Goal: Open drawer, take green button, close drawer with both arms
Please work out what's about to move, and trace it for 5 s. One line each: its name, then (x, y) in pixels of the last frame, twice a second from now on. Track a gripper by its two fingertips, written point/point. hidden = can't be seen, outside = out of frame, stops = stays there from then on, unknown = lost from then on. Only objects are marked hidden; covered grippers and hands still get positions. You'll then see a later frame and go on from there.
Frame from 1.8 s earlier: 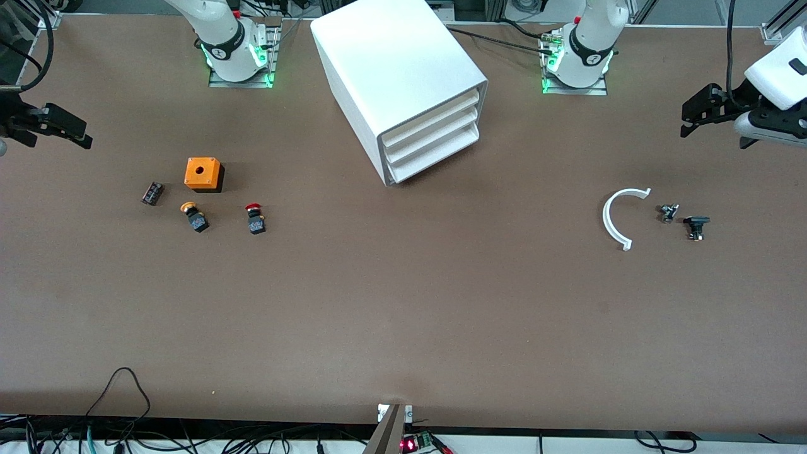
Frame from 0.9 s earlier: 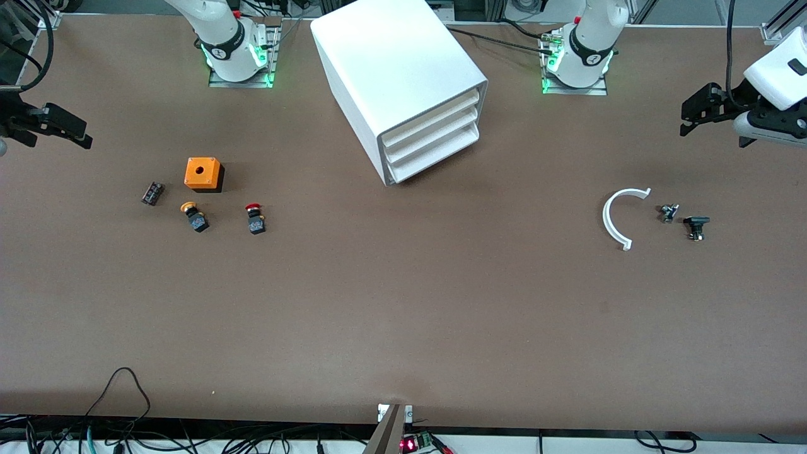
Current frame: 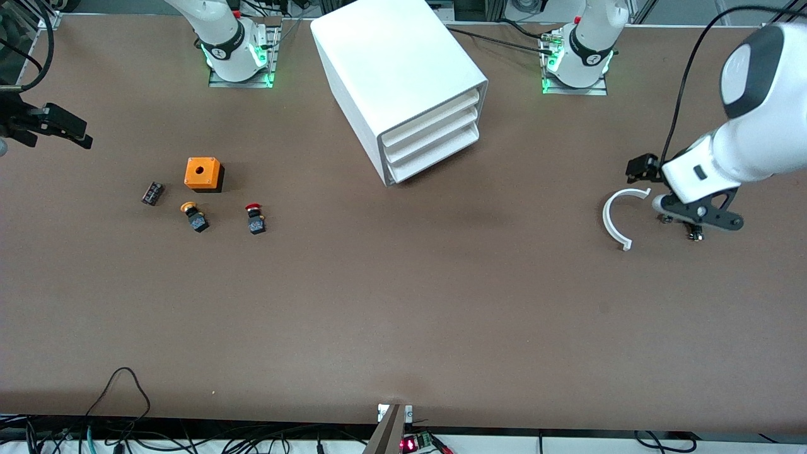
white bottom drawer: (411, 124) (411, 124) (411, 124) (411, 124) (411, 124) (411, 124) (440, 159) (444, 166) (448, 172) stops
robot's left gripper: (630, 180)/(674, 193) (568, 208)/(605, 217) (494, 198)/(520, 204) (435, 171)/(456, 176) (429, 155)/(446, 159) (428, 148)/(435, 150) (458, 189)/(463, 190) (474, 214)/(491, 217) (599, 216)/(625, 225) (676, 156)/(724, 160) (682, 156)/(732, 156)
robot's right gripper: (37, 142)/(88, 145) (44, 147)/(94, 149) (82, 167)/(129, 167) (97, 170)/(144, 168) (122, 177)/(167, 173) (137, 178)/(182, 172) (167, 178)/(211, 170) (215, 193)/(258, 180) (331, 201)/(365, 176) (411, 216)/(431, 182) (440, 211)/(453, 178)

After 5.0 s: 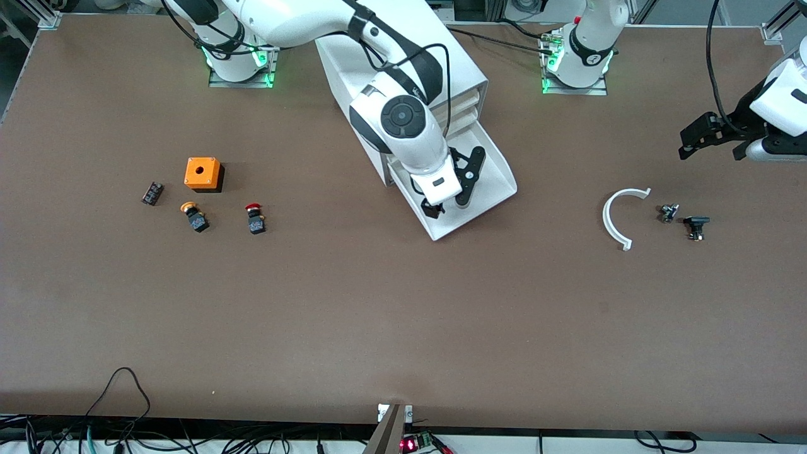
white bottom drawer: (449, 174) (449, 174) (449, 174) (449, 174) (449, 174) (449, 174) (449, 174) (449, 174) (449, 174) (433, 153) (415, 129)
green push button: hidden hidden hidden hidden (449, 181) (450, 184) (447, 192) (403, 212) hidden hidden (300, 228)
robot's left gripper: (682, 156)/(732, 156) (682, 156)/(732, 157) (682, 156)/(732, 157) (682, 156)/(732, 157) (682, 156)/(732, 157) (680, 160)/(729, 161) (663, 193)/(709, 194) (580, 241)/(616, 235) (490, 239)/(518, 226) (461, 212)/(491, 202) (437, 172)/(468, 167)
robot's right gripper: (440, 211)/(453, 177) (448, 203)/(456, 170) (448, 199)/(451, 167) (445, 202)/(447, 170) (448, 194)/(448, 175) (449, 192)/(449, 179) (458, 195)/(459, 181) (397, 228)/(407, 214) (307, 243)/(323, 238) (298, 237)/(313, 236) (291, 230)/(307, 231)

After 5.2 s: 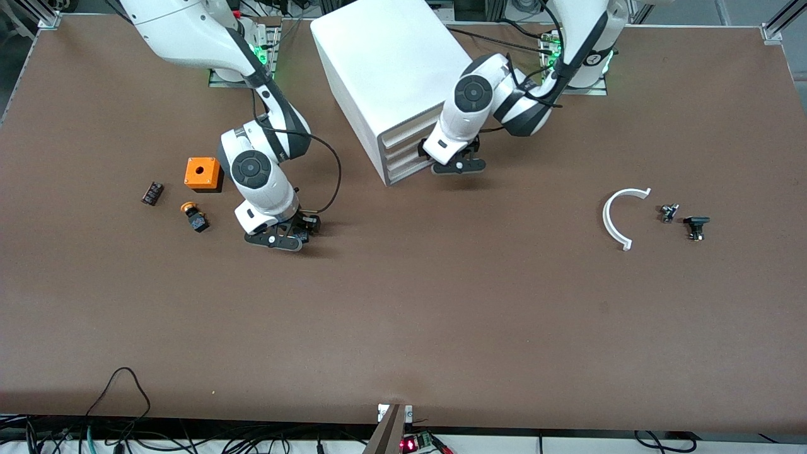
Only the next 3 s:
robot's left gripper: (428, 157)/(460, 155) (460, 196)/(492, 187) (572, 206)/(613, 205) (663, 148)/(713, 153) (660, 142)/(712, 148) stops
robot's right gripper: (285, 229)/(309, 233) (256, 220)/(294, 229) (168, 212)/(213, 225) (42, 181)/(96, 192) (13, 171)/(69, 175) (27, 145)/(81, 148) (31, 143)/(84, 146)

